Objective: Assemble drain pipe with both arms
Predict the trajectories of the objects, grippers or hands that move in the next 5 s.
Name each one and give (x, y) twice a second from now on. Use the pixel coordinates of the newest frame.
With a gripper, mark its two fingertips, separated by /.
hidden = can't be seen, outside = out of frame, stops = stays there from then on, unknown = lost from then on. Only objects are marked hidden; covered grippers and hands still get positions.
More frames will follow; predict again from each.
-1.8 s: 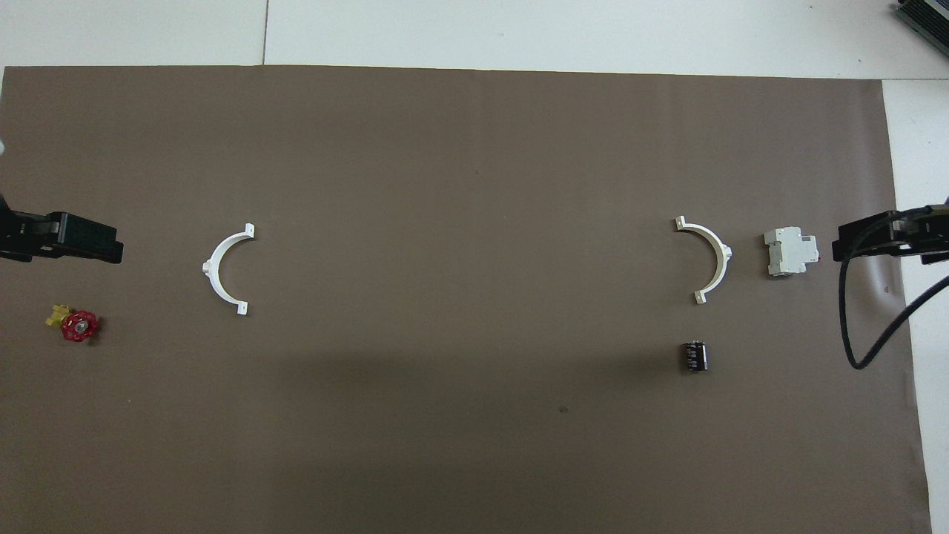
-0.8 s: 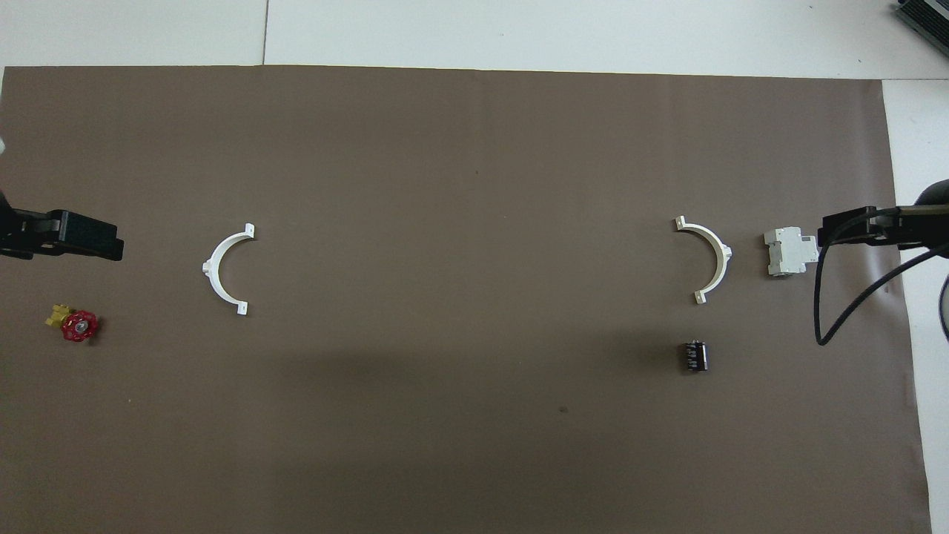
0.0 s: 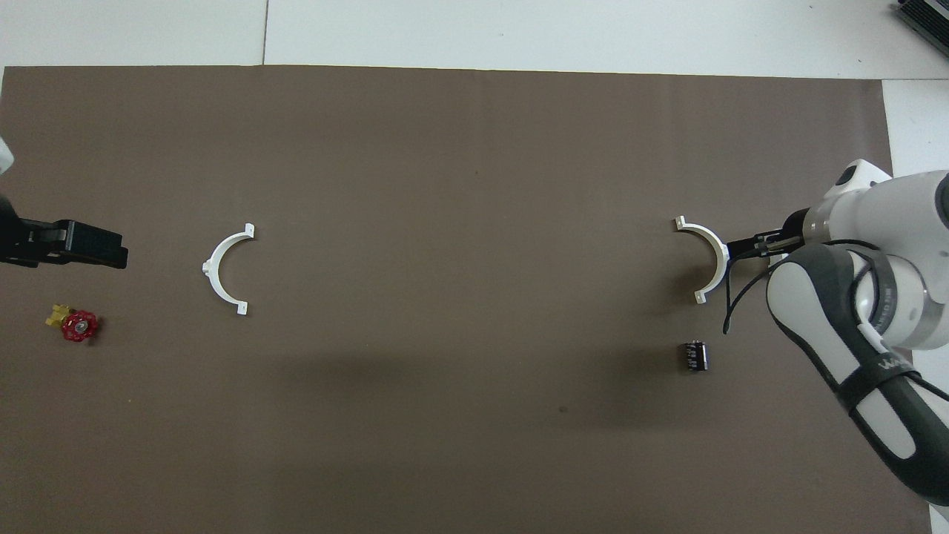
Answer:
white half-ring pipe clamp: (704, 260) (704, 260) (704, 261) (676, 253) (583, 254) (519, 275) (489, 288) stops
robot's left gripper: (116, 257)/(32, 257) (116, 257)/(32, 257) (117, 260)/(34, 260) (117, 260)/(34, 260) (117, 259)/(34, 259) (117, 258)/(34, 259) (118, 258)/(35, 258) (122, 256)/(39, 256) (134, 250)/(55, 251) (179, 248)/(110, 249) (207, 257)/(149, 261)
robot's right gripper: (767, 246)/(721, 258) (753, 250)/(713, 263) (734, 255)/(715, 262) (727, 242)/(716, 245) (605, 254)/(593, 255) (528, 280)/(517, 279) (514, 289)/(503, 288) (513, 292)/(499, 291) (560, 267)/(509, 261) (740, 250)/(681, 243) (859, 256)/(794, 249)

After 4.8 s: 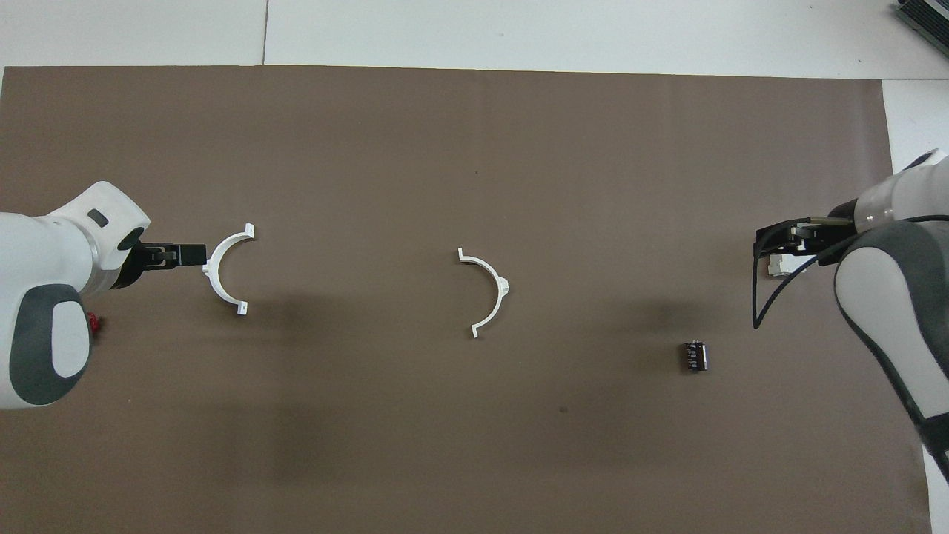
white half-ring pipe clamp: (228, 268) (228, 268) (228, 268) (228, 268) (228, 268) (231, 268) (241, 266) (269, 262) (368, 274) (425, 289) (425, 286)
robot's left gripper: (195, 251)/(134, 254) (224, 259)/(171, 265) (223, 260)/(170, 266) (241, 265)/(192, 283) (241, 265)/(192, 283) (233, 269)/(206, 278) (219, 271)/(215, 272) (307, 270)/(303, 271) (387, 299)/(384, 301) (416, 302)/(412, 304) (415, 298)/(412, 300)
robot's right gripper: (814, 257)/(753, 250) (919, 254)/(842, 249) (913, 253)/(831, 254) (934, 258)/(849, 262) stops

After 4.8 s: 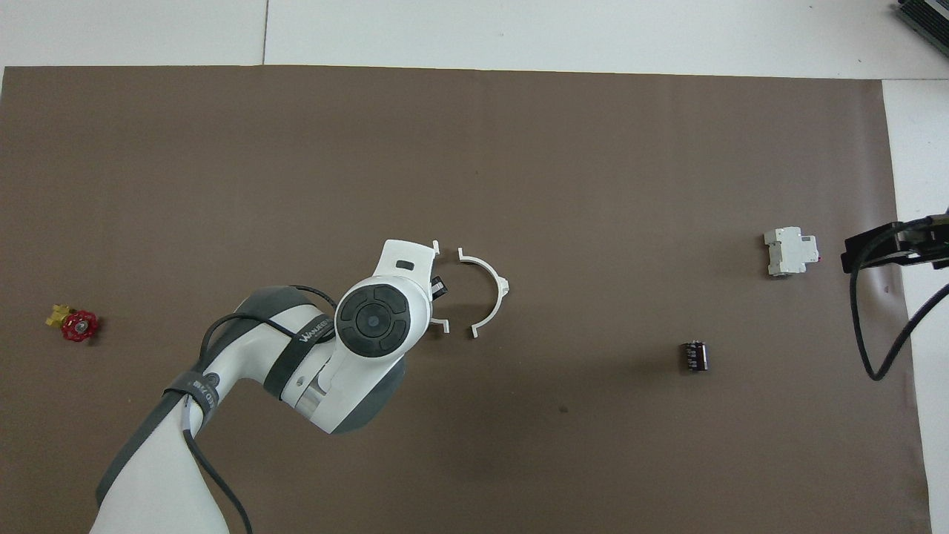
white half-ring pipe clamp: (424, 286) (426, 285) (427, 286) (431, 291) (442, 294) (443, 294) (444, 294) (446, 294) (448, 294) hidden (448, 294)
robot's left gripper: (412, 300)/(409, 302) (419, 297)/(416, 300) (416, 304)/(413, 306) (421, 305)/(418, 308) (436, 309)/(433, 311) (436, 308)/(433, 310) (437, 308)/(433, 310) (437, 308)/(434, 311) (452, 297)/(418, 322) (420, 286)/(372, 314) (290, 240)/(232, 260)

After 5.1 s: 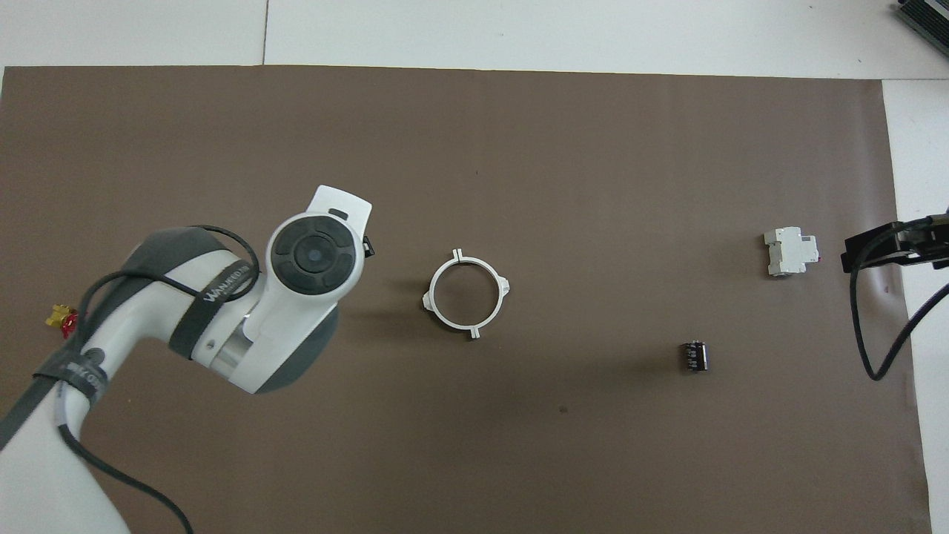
robot's left gripper: (274, 238)/(214, 255) (179, 239)/(114, 245) (121, 244)/(56, 246) (87, 239)/(9, 241) (127, 235)/(44, 232) (171, 245)/(85, 239) (152, 257)/(62, 252) (150, 283)/(58, 276) (142, 283)/(50, 278) (120, 277)/(27, 275) (103, 271)/(10, 272)

